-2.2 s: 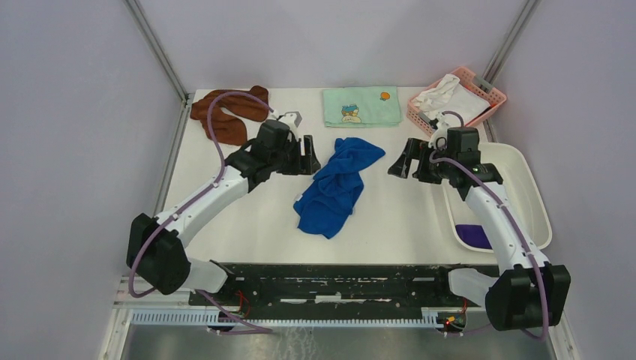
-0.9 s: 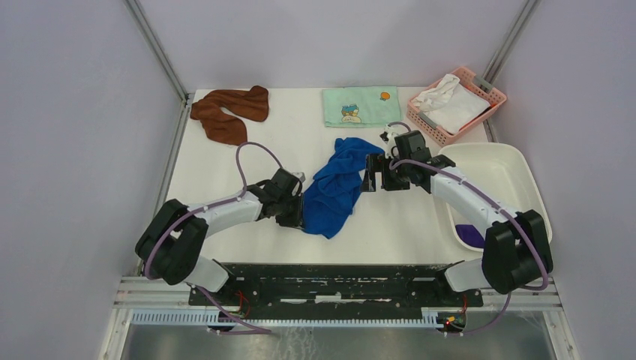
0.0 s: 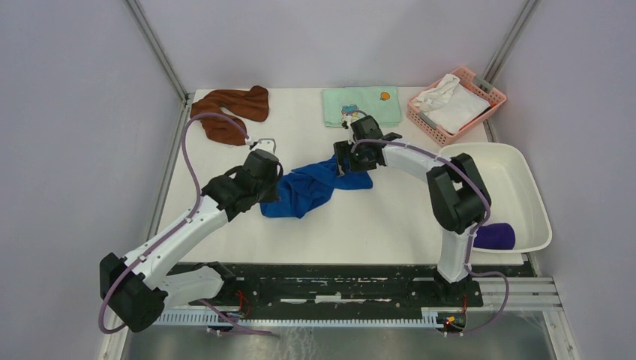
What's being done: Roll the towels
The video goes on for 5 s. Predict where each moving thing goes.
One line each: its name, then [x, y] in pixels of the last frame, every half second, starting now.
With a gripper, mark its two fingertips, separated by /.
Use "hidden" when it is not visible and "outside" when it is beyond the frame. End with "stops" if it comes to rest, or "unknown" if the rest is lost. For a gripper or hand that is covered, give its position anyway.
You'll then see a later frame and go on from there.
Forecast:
blue towel: [312, 187] [322, 173] [340, 186] [341, 186] [341, 186] [341, 186] [341, 186] [342, 186] [342, 187] [343, 187] [337, 179]
robot's left gripper: [274, 190]/[274, 190] [234, 175]/[234, 175] [240, 177]/[240, 177] [242, 176]/[242, 176] [242, 176]/[242, 176] [242, 176]/[242, 176] [242, 176]/[242, 176] [242, 176]/[242, 176] [244, 176]/[244, 176] [243, 176]/[243, 176] [238, 168]/[238, 168]
robot's right gripper: [338, 174]/[356, 170] [388, 166]/[391, 166] [400, 162]/[418, 165] [375, 208]/[391, 208] [376, 226]/[390, 227] [376, 217]/[388, 221] [378, 225]/[389, 228] [398, 220]/[407, 224] [390, 218]/[400, 222] [394, 220]/[397, 222] [418, 196]/[418, 196]

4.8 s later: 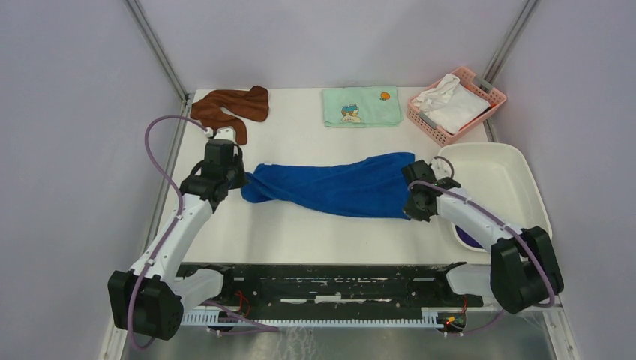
blue towel: [345, 187] [323, 167] [322, 183] [337, 206] [336, 184] [334, 178] [335, 184] [336, 190] [337, 194] stops
robot's left gripper: [242, 176]/[242, 176] [215, 131]/[215, 131] [185, 144]/[185, 144] [243, 170]/[243, 170] [246, 145]/[246, 145] [241, 150]/[241, 150] [238, 176]/[238, 176] [244, 206]/[244, 206] [245, 212]/[246, 211] [245, 215]/[245, 215] [234, 214]/[245, 204]
robot's right gripper: [411, 216]/[411, 216] [451, 150]/[451, 150] [464, 159]/[464, 159] [423, 158]/[423, 158] [418, 137]/[418, 137] [418, 141]/[418, 141] [425, 160]/[425, 160] [428, 191]/[428, 191] [428, 196]/[428, 196] [430, 195]/[430, 195] [427, 196]/[435, 200]

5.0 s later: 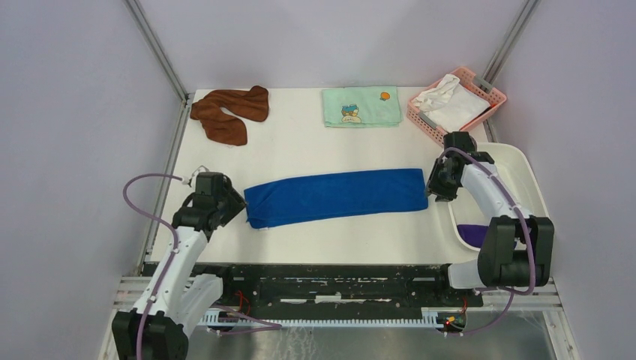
robot's left gripper: [234, 211]/[245, 201] [250, 193]/[254, 190] [247, 182]/[248, 181] [240, 181]/[249, 175] [234, 209]/[242, 202] [240, 216]/[246, 209] [241, 213]/[246, 206] [240, 206]/[240, 206] [243, 210]/[243, 210] [244, 220]/[244, 220] [238, 224]/[243, 217]
robot's right gripper: [427, 195]/[435, 199] [410, 170]/[417, 172] [412, 172]/[418, 174] [405, 161]/[413, 163] [378, 188]/[387, 189] [379, 193]/[389, 194] [378, 193]/[388, 194] [385, 195]/[395, 196] [405, 192]/[414, 195] [415, 199]/[420, 201] [416, 198]/[421, 201]

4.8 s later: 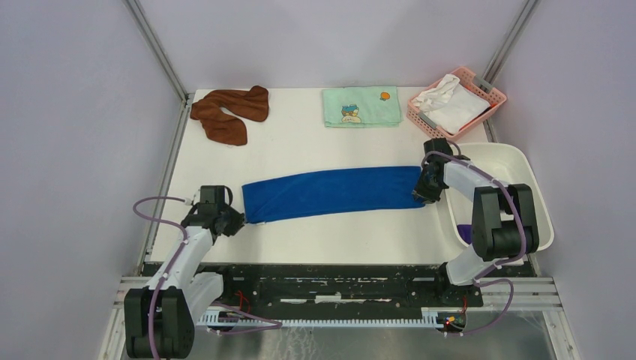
blue towel: [334, 192] [335, 192] [334, 192] [333, 192] [332, 192] [330, 190] [330, 190] [330, 190] [338, 189] [354, 188] [367, 187]
robot's left gripper: [242, 223]/[244, 221] [231, 195]/[237, 189] [251, 187]/[252, 186] [242, 182]/[244, 179] [248, 183]/[258, 178] [245, 210]/[251, 205] [236, 193]/[251, 184] [222, 173]/[242, 166] [222, 173]/[242, 166] [224, 173]/[244, 166] [232, 177]/[252, 171]
robot's right gripper: [416, 199]/[421, 201] [409, 189]/[415, 192] [400, 195]/[406, 197] [403, 197]/[410, 200] [403, 164]/[410, 166] [404, 173]/[410, 175] [403, 167]/[415, 170] [411, 182]/[424, 184] [410, 187]/[417, 188] [408, 190]/[408, 190] [446, 155]/[446, 155]

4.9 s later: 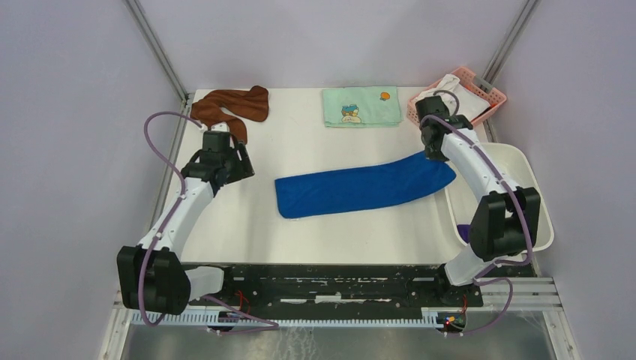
blue towel: [368, 187] [357, 188] [342, 190] [336, 194] [336, 194] [336, 194] [339, 193] [339, 193] [333, 191] [329, 192] [328, 193]
robot's left gripper: [230, 176]/[250, 170] [259, 193]/[275, 187] [283, 199]/[294, 193] [293, 197]/[297, 195] [290, 198]/[295, 196] [276, 196]/[289, 190] [292, 203]/[301, 200] [298, 202]/[299, 202] [293, 189]/[293, 189] [282, 198]/[284, 197] [277, 180]/[288, 177]
robot's right gripper: [443, 159]/[443, 159] [396, 157]/[396, 157] [332, 172]/[332, 172] [313, 186]/[313, 186] [301, 192]/[310, 188] [353, 176]/[364, 175] [365, 184]/[376, 186] [367, 184]/[377, 185] [365, 194]/[374, 196] [362, 196]/[372, 198] [359, 167]/[366, 168]

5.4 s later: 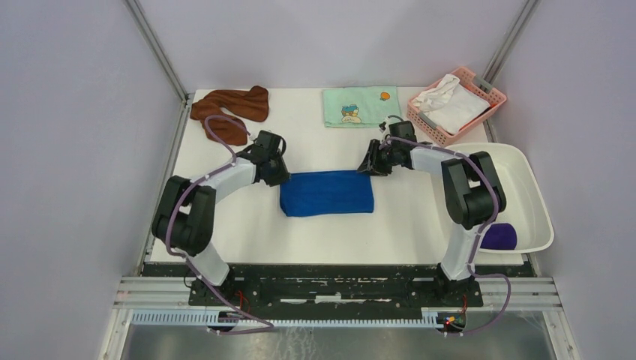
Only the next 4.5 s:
blue towel: [327, 193] [331, 189] [332, 188] [326, 188] [319, 188] [314, 186] [312, 179] stops
robot's left gripper: [284, 181]/[289, 179] [279, 180]/[286, 177] [297, 189]/[304, 187] [283, 193]/[289, 190] [271, 166]/[284, 161] [276, 179]/[287, 175] [277, 161]/[292, 157] [298, 174]/[317, 177] [316, 208]/[331, 219] [314, 210]/[323, 219]
robot's right gripper: [359, 171]/[365, 173] [366, 165]/[372, 168] [366, 184]/[372, 187] [356, 213]/[361, 214] [351, 184]/[356, 184] [356, 189]/[359, 190] [351, 195]/[356, 197] [362, 190]/[371, 191] [363, 191]/[374, 192] [366, 193]/[376, 195]

